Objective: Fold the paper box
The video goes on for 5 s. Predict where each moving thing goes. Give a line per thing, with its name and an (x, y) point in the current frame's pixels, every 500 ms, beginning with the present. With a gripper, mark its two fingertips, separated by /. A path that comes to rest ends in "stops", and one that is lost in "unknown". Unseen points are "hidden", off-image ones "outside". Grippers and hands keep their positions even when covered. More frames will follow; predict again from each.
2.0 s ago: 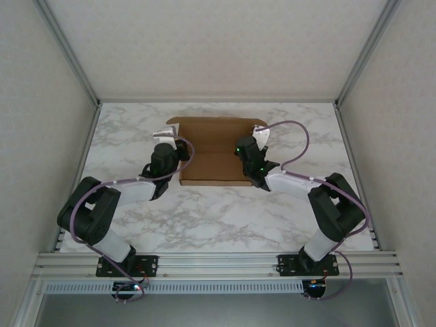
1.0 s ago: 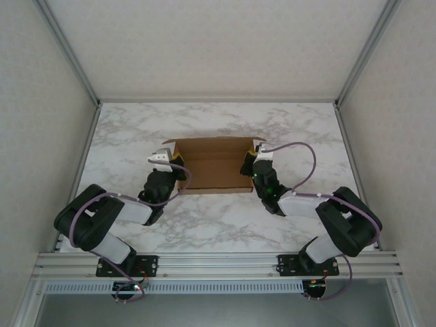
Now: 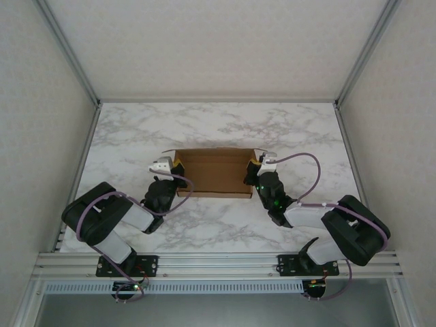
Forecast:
robot's left gripper: (179, 161)/(179, 161) (179, 162)/(180, 162) (177, 166)/(178, 166) (177, 168)/(178, 168) (178, 167)/(179, 167) (179, 167)/(179, 167) (178, 171)/(185, 172) (174, 170)/(185, 170) (166, 175)/(178, 174) (137, 178)/(146, 172) (149, 168)/(166, 161)
robot's right gripper: (252, 161)/(252, 161) (250, 160)/(250, 160) (249, 170)/(249, 170) (248, 177)/(257, 176) (267, 173)/(276, 172) (245, 142)/(250, 141) (225, 160)/(231, 159) (224, 161)/(230, 160) (225, 162)/(231, 161) (229, 172)/(235, 171) (230, 182)/(238, 180)

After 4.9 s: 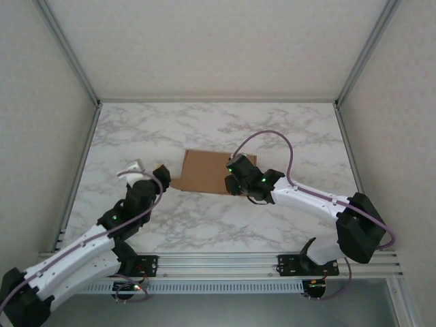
robot's left gripper: (143, 173)/(160, 165) (159, 161)/(174, 155) (172, 169)/(185, 163) (177, 176)/(189, 171) (184, 175)/(189, 172) (181, 177)/(189, 173) (173, 169)/(184, 164) (173, 173)/(182, 168) (177, 163)/(184, 160) (181, 163)/(187, 161) (172, 160)/(180, 155)
robot's right gripper: (230, 182)/(237, 181) (249, 168)/(265, 170) (251, 176)/(267, 179) (252, 180)/(262, 182) (253, 178)/(257, 179) (252, 177)/(261, 180) (256, 167)/(267, 171) (253, 174)/(260, 177) (253, 183)/(264, 186) (259, 179)/(272, 186) (262, 187)/(274, 194)

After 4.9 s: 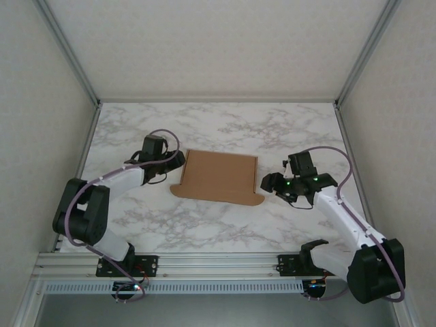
robot's left gripper: (173, 162)/(182, 158) (180, 154)/(188, 150) (214, 158)/(217, 157) (215, 160)/(218, 159) (216, 159)/(218, 158) (215, 158)/(220, 156) (196, 131)/(205, 128) (180, 157)/(190, 153) (182, 161)/(187, 159) (182, 158)/(183, 157) (182, 157)/(182, 157)
robot's right gripper: (263, 186)/(274, 193) (244, 184)/(258, 180) (221, 182)/(227, 166) (217, 191)/(220, 172) (218, 186)/(218, 179) (216, 187)/(220, 172) (239, 159)/(251, 151) (256, 163)/(270, 165) (253, 165)/(266, 170) (248, 167)/(258, 175) (247, 164)/(255, 173)

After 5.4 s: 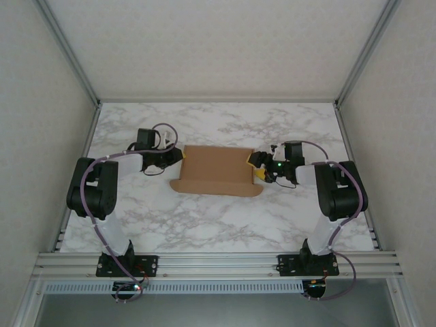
brown cardboard box: (217, 171) (216, 172) (212, 172) (209, 169) (209, 166) (208, 164) (210, 163) (214, 165) (217, 164) (219, 161) (221, 155)
robot's left gripper: (182, 157)/(182, 157) (182, 157)/(182, 157) (178, 156)/(178, 155) (176, 155)/(176, 155) (174, 155)/(174, 155) (173, 154)/(173, 154) (166, 160)/(173, 157) (191, 159)/(203, 166) (202, 173)/(210, 183) (206, 166)/(214, 177) (206, 163)/(214, 174)
robot's right gripper: (246, 162)/(253, 172) (243, 164)/(252, 173) (235, 166)/(246, 176) (236, 166)/(248, 176) (237, 165)/(249, 174) (227, 159)/(235, 169) (229, 160)/(234, 167) (232, 163)/(237, 170) (233, 163)/(238, 171) (236, 161)/(241, 169) (236, 157)/(241, 166)

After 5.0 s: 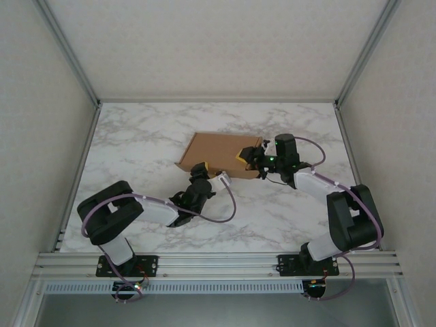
brown cardboard box: (221, 155) (217, 155) (215, 155) (215, 163) (216, 172) (219, 180) (221, 177) (223, 173) (224, 176) (223, 176) (222, 179)
robot's left gripper: (206, 163)/(214, 174) (200, 154)/(211, 165) (198, 157)/(205, 165) (202, 154)/(208, 164) (203, 160)/(207, 173) (203, 175)/(206, 190) (211, 173)/(214, 188) (215, 169)/(218, 183) (217, 172)/(219, 186) (215, 172)/(218, 185) (213, 175)/(215, 187)
robot's right gripper: (236, 157)/(240, 166) (235, 155)/(238, 165) (235, 157)/(238, 168) (259, 146)/(268, 162) (272, 151)/(284, 162) (263, 155)/(272, 162) (260, 157)/(262, 161) (261, 143)/(266, 149) (236, 150)/(239, 151) (227, 169)/(229, 170) (226, 174)/(226, 174)

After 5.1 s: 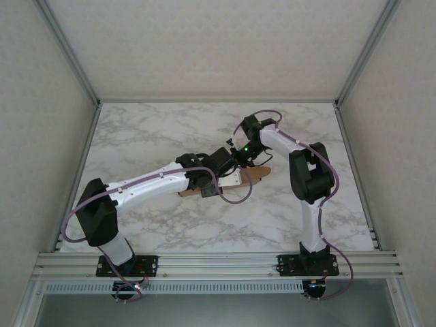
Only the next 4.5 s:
robot's left gripper: (213, 175)/(215, 187) (212, 169)/(214, 183) (211, 163)/(215, 178) (213, 165)/(216, 177) (211, 168)/(214, 180) (212, 168)/(215, 181) (212, 160)/(216, 177) (210, 156)/(216, 175) (209, 149)/(217, 171) (209, 148)/(218, 173)
robot's right gripper: (226, 174)/(226, 174) (226, 172)/(226, 172) (224, 166)/(227, 167) (223, 167)/(228, 168) (221, 174)/(226, 175) (222, 176)/(228, 176) (221, 172)/(227, 173) (222, 171)/(231, 172) (225, 165)/(235, 166) (225, 169)/(236, 170)

